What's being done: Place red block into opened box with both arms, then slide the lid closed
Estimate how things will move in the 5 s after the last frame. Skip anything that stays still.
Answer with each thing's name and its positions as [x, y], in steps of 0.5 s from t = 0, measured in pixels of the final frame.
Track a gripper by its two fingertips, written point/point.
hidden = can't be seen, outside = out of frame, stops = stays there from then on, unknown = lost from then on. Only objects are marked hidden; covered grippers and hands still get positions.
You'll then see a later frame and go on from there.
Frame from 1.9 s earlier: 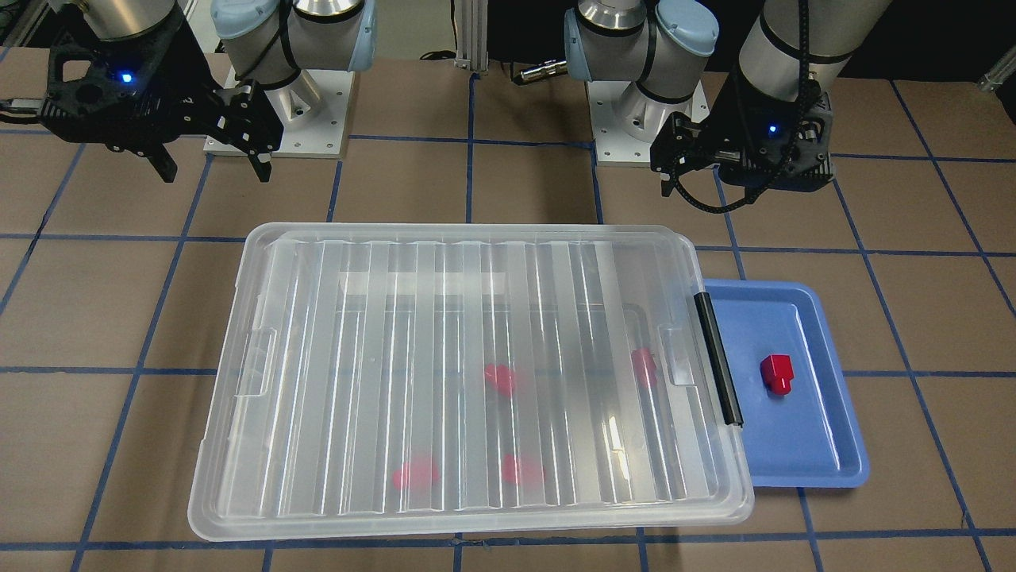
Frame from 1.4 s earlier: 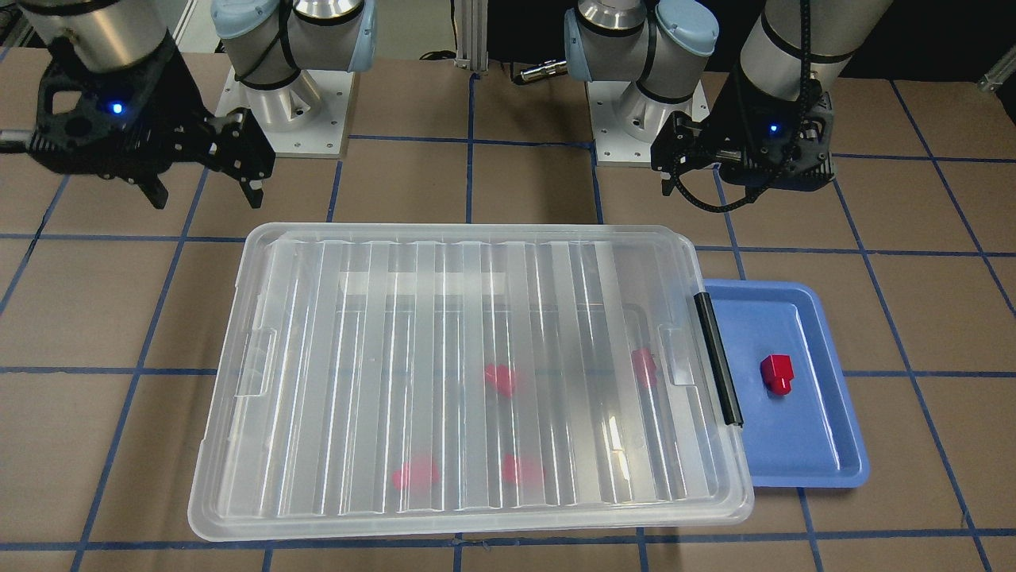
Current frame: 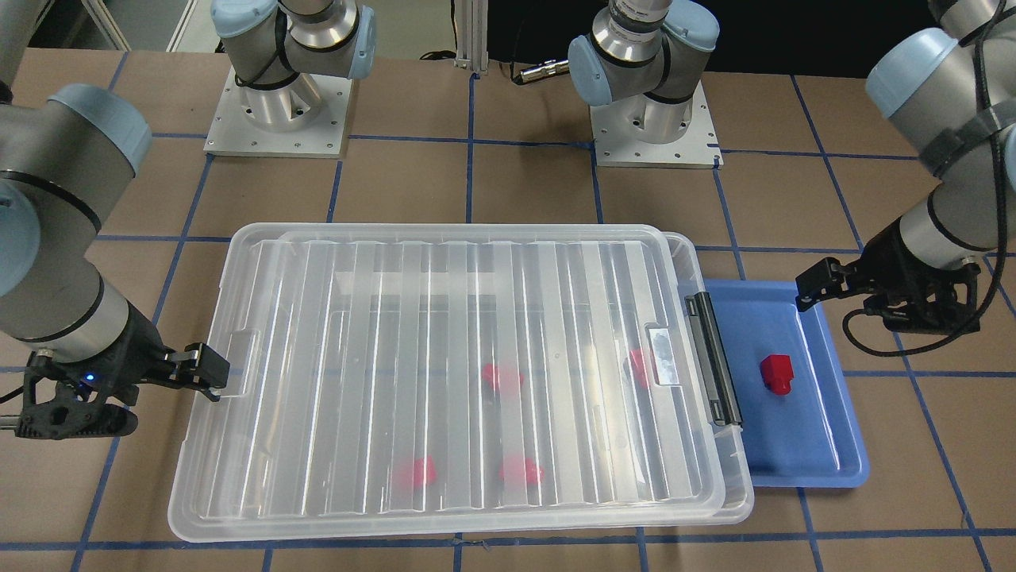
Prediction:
red block: [776, 373] [776, 373] [776, 373] [778, 374] [788, 378] [805, 381] [794, 367] [783, 352] [741, 345] [664, 345] [623, 348]
clear ribbed plastic lid: [449, 377] [413, 377] [377, 377] [339, 376] [297, 372] [284, 370] stops
robot's left gripper: [862, 308]/[800, 305] [843, 339]/[787, 333] [823, 362]/[771, 356] [812, 370]/[763, 364] [794, 371]/[770, 368] [803, 375]/[787, 373] [840, 380]/[822, 377] [825, 351]/[803, 347] [716, 332]/[694, 329] [638, 326]/[618, 324] [622, 335]/[604, 333]
robot's right gripper: [216, 393]/[140, 397] [182, 395]/[103, 398] [142, 395]/[62, 398] [99, 392]/[20, 394] [50, 385]/outside [35, 381]/outside [26, 381]/outside [33, 334]/outside [154, 233]/[60, 230] [210, 213]/[120, 208] [233, 213]/[145, 211]

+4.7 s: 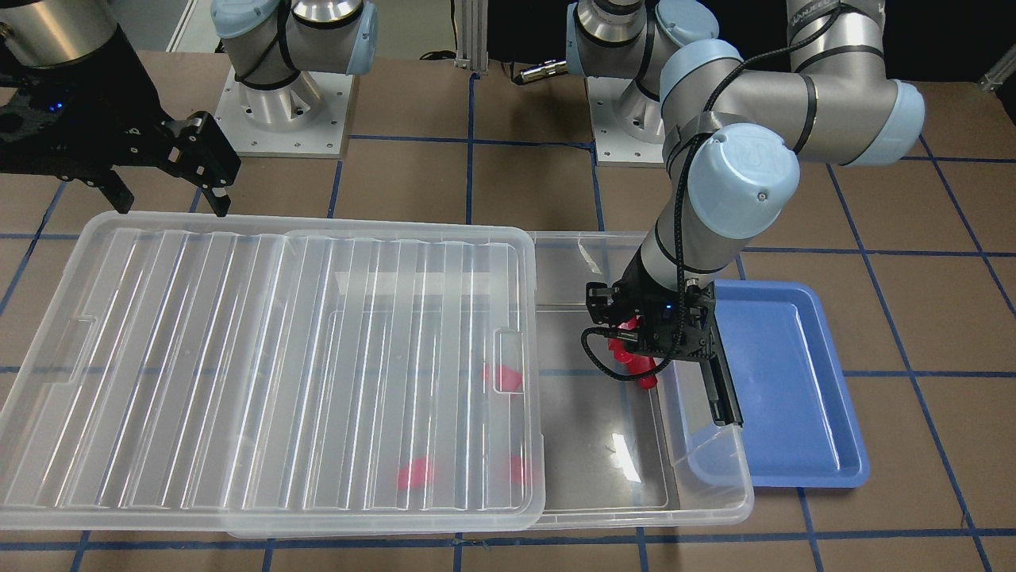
red block: [629, 345] [618, 351] [607, 356] [600, 357] stops
robot's left gripper: [629, 333]/[610, 330] [618, 338]/[600, 336] [611, 348]/[594, 346] [607, 347]/[591, 346] [606, 348]/[588, 346] [626, 350]/[578, 346] [657, 342]/[594, 336] [719, 295]/[645, 287] [765, 250]/[688, 245] [757, 229]/[683, 226] [759, 224]/[684, 221]
robot's right gripper: [221, 211]/[132, 207] [237, 214]/[150, 212] [238, 214]/[150, 213] [238, 215]/[150, 213] [237, 214]/[149, 212] [236, 214]/[147, 212] [236, 214]/[148, 213] [236, 216]/[148, 214] [235, 217]/[146, 215] [189, 231]/[97, 228] [34, 281]/outside

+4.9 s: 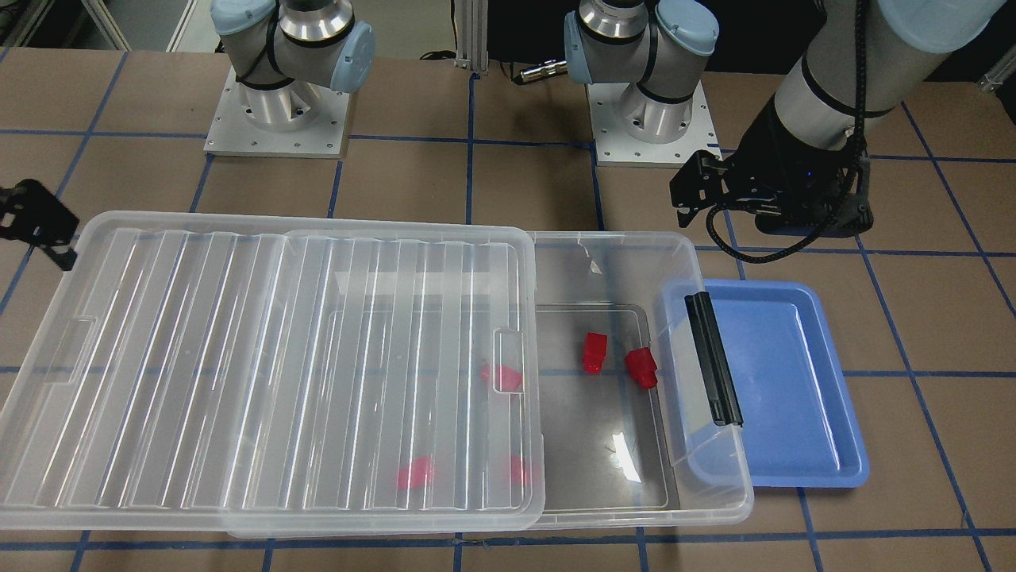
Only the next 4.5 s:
clear ribbed plastic lid: [284, 370] [284, 370] [284, 370] [333, 372] [396, 374] [460, 377] stops
robot's right gripper: [69, 263]/outside outside [8, 350]/outside [73, 363]/outside [142, 369]/[63, 381] [202, 370]/[124, 381] [193, 366]/[111, 378] [179, 268]/[88, 272] [272, 217]/[185, 213] [283, 216]/[197, 211]

